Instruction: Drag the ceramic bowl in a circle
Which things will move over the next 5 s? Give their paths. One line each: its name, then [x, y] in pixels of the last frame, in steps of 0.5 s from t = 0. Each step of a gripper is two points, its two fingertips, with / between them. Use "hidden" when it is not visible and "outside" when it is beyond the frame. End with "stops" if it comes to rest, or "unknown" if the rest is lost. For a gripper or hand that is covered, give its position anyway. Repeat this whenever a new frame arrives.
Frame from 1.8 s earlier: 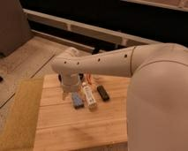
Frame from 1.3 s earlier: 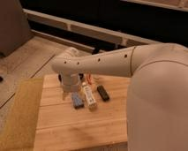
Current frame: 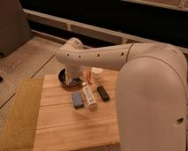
black ceramic bowl: [71, 77] [71, 77] [71, 77] [71, 77] [71, 77] [71, 77] [71, 77] [71, 77] [70, 78] [70, 79] [68, 80]
robot gripper: [67, 85]/[84, 81] [69, 80]/[86, 76] [70, 79]/[86, 75] [73, 81]/[87, 77] [74, 82]/[87, 78] [75, 82]/[88, 78] [75, 79]/[88, 76] [76, 79]/[87, 76] [78, 78]/[85, 76] [79, 77]/[84, 76] [78, 75]/[81, 74]

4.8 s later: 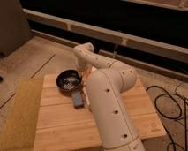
black ceramic bowl: [69, 80] [65, 80] [69, 82] [74, 81] [71, 80] [63, 80] [64, 82] [69, 83] [73, 81] [72, 80] [65, 80]
robot gripper: [80, 76]/[83, 75] [76, 73]/[78, 73] [79, 76]/[82, 75] [85, 75]/[87, 74] [82, 74]/[84, 74] [73, 74]/[76, 73] [74, 76]/[77, 75] [79, 77]/[82, 76] [83, 76]/[86, 75] [82, 74]/[85, 74] [75, 73]/[78, 73]

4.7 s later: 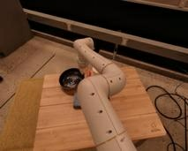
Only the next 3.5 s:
black ceramic bowl: [71, 79] [63, 80] [62, 81] [67, 82] [72, 80] [73, 79] [69, 80] [70, 80]
robot gripper: [81, 74]/[84, 73] [73, 74]/[76, 73] [73, 75]/[75, 74] [77, 76]/[80, 75] [82, 74]/[85, 73] [83, 73]/[86, 73] [79, 75]/[83, 74] [77, 74]/[86, 73]

